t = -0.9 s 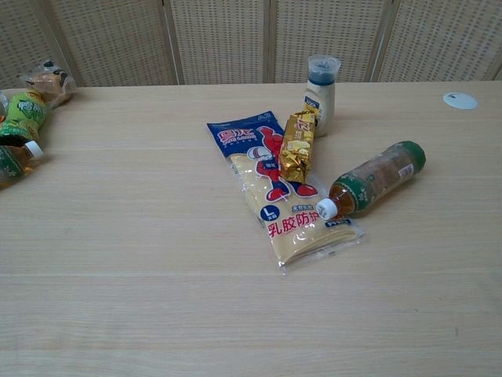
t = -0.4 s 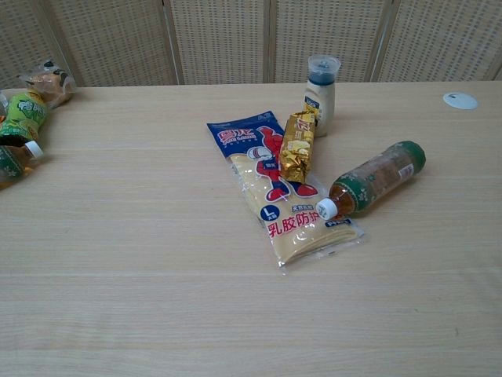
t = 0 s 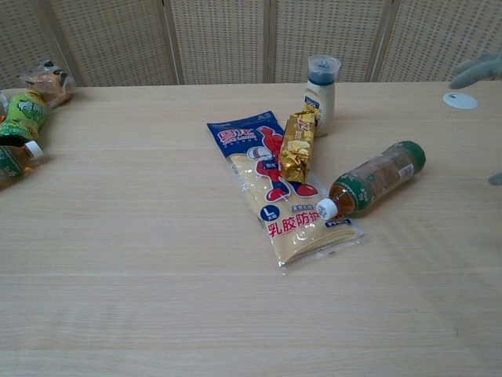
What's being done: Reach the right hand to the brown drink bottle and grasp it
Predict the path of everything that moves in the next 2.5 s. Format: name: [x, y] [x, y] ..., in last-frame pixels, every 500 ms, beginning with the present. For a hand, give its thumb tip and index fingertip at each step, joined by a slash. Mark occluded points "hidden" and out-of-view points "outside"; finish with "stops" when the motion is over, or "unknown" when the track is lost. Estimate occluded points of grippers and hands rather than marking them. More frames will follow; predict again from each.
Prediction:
brown drink bottle with green label: [375, 179] [375, 179] [375, 179] [379, 178] [397, 162] [406, 118]
right hand: [490, 181]/[452, 86] [415, 197]/[374, 132] [395, 198]/[359, 145] [394, 201]/[365, 158] [407, 181]/[388, 145] [412, 141]/[395, 100]

